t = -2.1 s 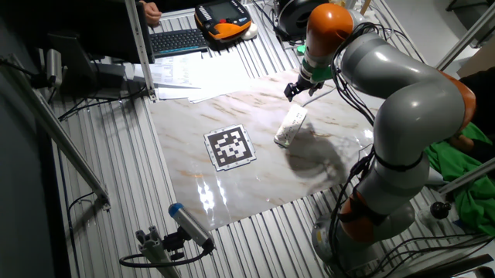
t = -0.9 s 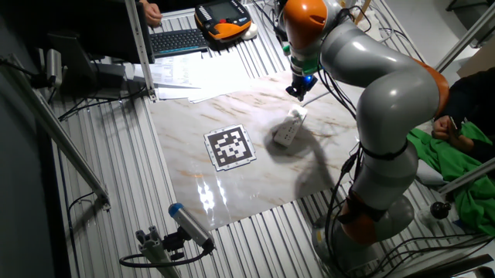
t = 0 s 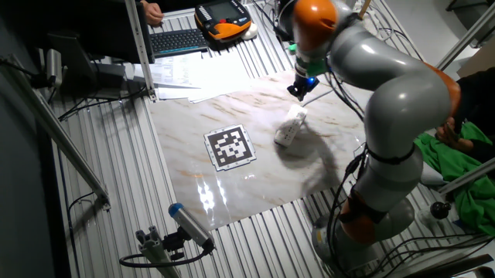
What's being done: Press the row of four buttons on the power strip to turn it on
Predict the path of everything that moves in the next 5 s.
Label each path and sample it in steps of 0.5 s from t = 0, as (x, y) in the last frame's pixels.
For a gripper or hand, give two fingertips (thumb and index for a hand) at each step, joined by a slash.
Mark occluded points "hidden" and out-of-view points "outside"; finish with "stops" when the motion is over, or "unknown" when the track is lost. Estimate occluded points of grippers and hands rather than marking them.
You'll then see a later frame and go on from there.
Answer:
gripper: (300, 99)/(300, 99) (300, 99)/(300, 99) (300, 99)/(300, 99) (293, 96)/(298, 97) (288, 94)/(298, 98) (284, 97)/(298, 105) (283, 98)/(297, 105) (283, 98)/(297, 105) (279, 100)/(292, 107) (277, 103)/(290, 110) (278, 104)/(291, 111)

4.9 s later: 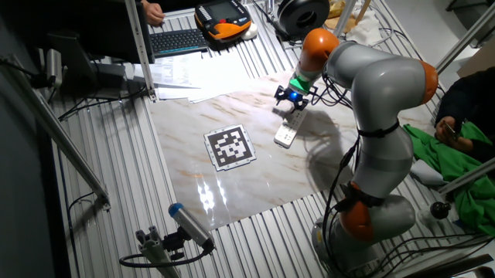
gripper: (277, 104)/(290, 111) (279, 104)/(292, 111) (278, 104)/(291, 111) (278, 105)/(291, 112) (277, 105)/(290, 113) (278, 104)/(291, 111) (275, 110)/(288, 118) stops

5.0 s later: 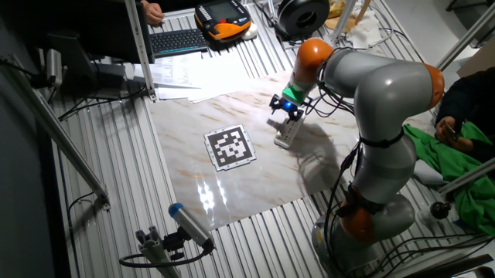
gripper: (273, 113)/(286, 121) (272, 116)/(285, 124) (271, 118)/(284, 126) (271, 120)/(283, 128) (270, 119)/(282, 128) (272, 116)/(284, 125) (273, 113)/(287, 120) (272, 111)/(289, 121) (271, 114)/(287, 125) (268, 121)/(283, 133) (266, 123)/(282, 134)

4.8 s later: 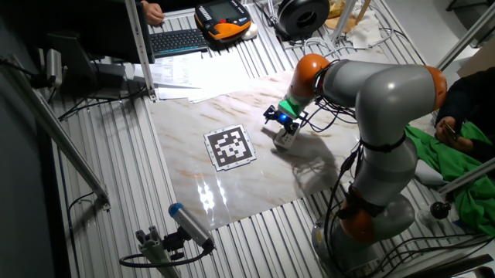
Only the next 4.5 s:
human hand on the left: (161, 10)/(163, 16) (161, 10)/(163, 16) (161, 10)/(163, 16) (161, 10)/(163, 16) (161, 10)/(163, 16) (161, 10)/(163, 16) (161, 10)/(163, 16) (161, 10)/(164, 16) (180, 19)/(180, 27) (188, 26)/(190, 35)
gripper: (266, 122)/(282, 134) (267, 125)/(280, 134) (267, 126)/(279, 135) (267, 127)/(279, 136) (267, 126)/(280, 135) (274, 117)/(288, 125) (281, 116)/(289, 119) (287, 117)/(289, 117) stops

